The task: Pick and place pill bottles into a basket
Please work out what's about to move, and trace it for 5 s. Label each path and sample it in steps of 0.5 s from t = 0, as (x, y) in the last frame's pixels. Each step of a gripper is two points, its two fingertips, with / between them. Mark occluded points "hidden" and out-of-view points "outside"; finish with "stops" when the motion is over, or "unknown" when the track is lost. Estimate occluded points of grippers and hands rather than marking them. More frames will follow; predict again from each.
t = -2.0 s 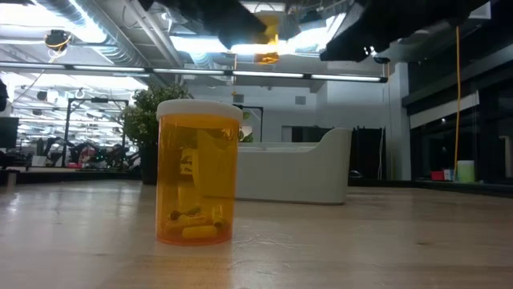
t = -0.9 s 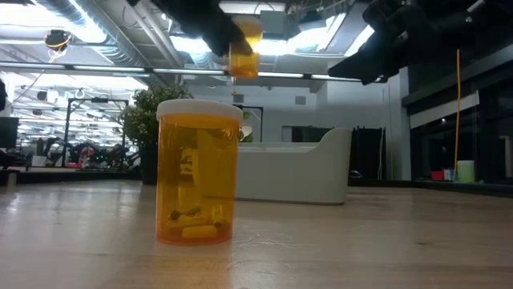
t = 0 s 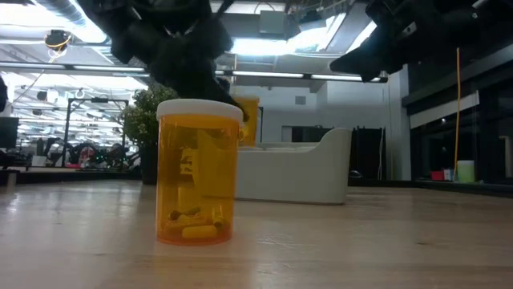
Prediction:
orange pill bottle with white cap: (244, 120) (243, 132) (242, 134) (244, 132) (244, 137) (244, 147) (244, 148) (245, 152) (246, 161) (247, 169) (247, 169)
robot's left gripper: (248, 119)/(241, 115) (248, 132)/(243, 129) (247, 134)/(241, 131) (250, 130)/(245, 126) (248, 136)/(244, 134) (250, 145)/(246, 144) (249, 146)/(245, 144) (247, 147)/(244, 146) (245, 149)/(241, 149) (242, 117)/(234, 110) (204, 73)/(195, 65)

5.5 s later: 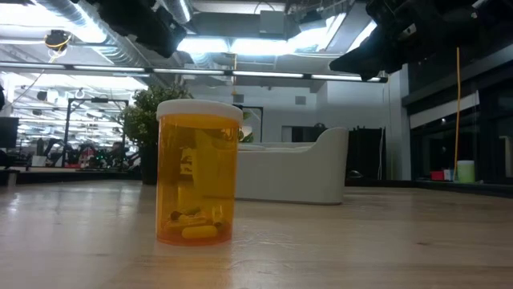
orange pill bottle with white cap: (197, 171) (197, 171) (197, 171) (197, 171) (199, 171) (203, 171) (206, 171) stops
robot's left gripper: (176, 47)/(169, 42) (168, 26)/(126, 2) (162, 21)/outside (191, 97)/(137, 73) (208, 119)/(157, 98) (204, 149)/(157, 130) (209, 141)/(162, 114) (237, 142)/(189, 118) (233, 147)/(188, 128) (234, 146)/(189, 132) (231, 143)/(190, 134)
robot's right gripper: (332, 68)/(332, 68) (332, 68)/(332, 68) (332, 67)/(332, 68) (339, 58)/(339, 59) (354, 42)/(353, 43) (361, 36)/(360, 37) stops

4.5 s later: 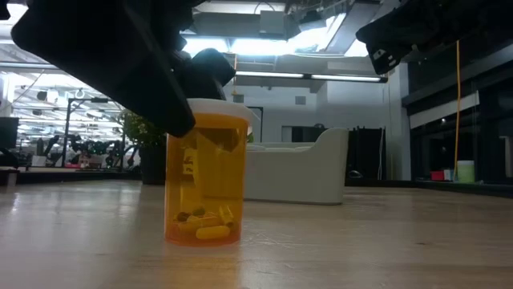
orange pill bottle with white cap: (206, 171) (208, 171) (168, 66) (210, 39) (239, 58) (261, 85) (279, 114) (277, 138) (267, 157) stops
robot's left gripper: (234, 146)/(189, 132) (231, 143)/(190, 134) (196, 63)/(146, 34) (220, 21)/outside (248, 59)/(237, 45) (268, 65)/(259, 56) (284, 103)/(275, 100) (284, 125)/(275, 123) (274, 142)/(265, 142) (271, 144)/(262, 143) (271, 148)/(261, 147)

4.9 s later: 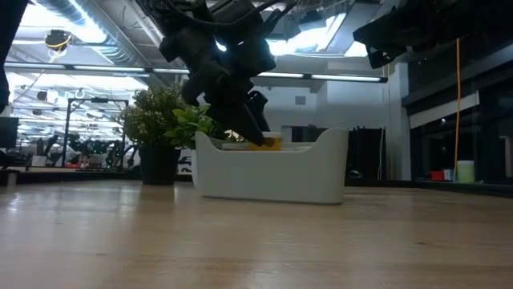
orange pill bottle with white cap: (265, 158) (264, 165) (265, 169) stops
robot's left gripper: (271, 144)/(262, 144) (271, 151)/(262, 151) (272, 150)/(263, 152) (272, 151)/(261, 153) (267, 113)/(255, 112) (223, 65)/(213, 58) (175, 62)/(175, 62) (158, 48)/(158, 48) stops
robot's right gripper: (358, 37)/(357, 37) (358, 37)/(357, 38) (358, 37)/(357, 38) (358, 38)/(358, 39) (359, 40)/(358, 41) (361, 47)/(360, 47) (362, 56)/(361, 56) (392, 38)/(392, 38) (506, 34)/(506, 35) outside outside

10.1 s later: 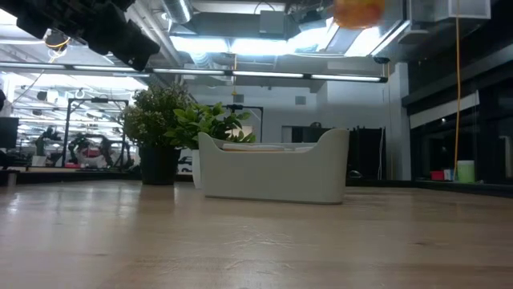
orange pill bottle with white cap: (360, 2) (343, 28) (326, 54) (312, 87) (302, 118) (301, 135) (303, 149) (304, 155) (303, 156) (301, 164) (299, 170)
robot's left gripper: (158, 49)/(157, 49) (157, 51)/(156, 51) (154, 56)/(154, 56) (154, 56)/(154, 56) (154, 56)/(154, 56) (154, 56)/(154, 56) (152, 60)/(152, 59) (151, 62)/(151, 62) (151, 62)/(151, 62) (155, 54)/(155, 54) (149, 37)/(149, 37)
robot's right gripper: outside (305, 34)/(303, 47) (311, 47)/(308, 62) (309, 68)/(308, 82) (297, 110)/(300, 116) (296, 128)/(300, 132) (298, 143)/(302, 145) (299, 149)/(302, 150) (299, 150)/(302, 150) (301, 127)/(304, 131) (315, 69)/(314, 71)

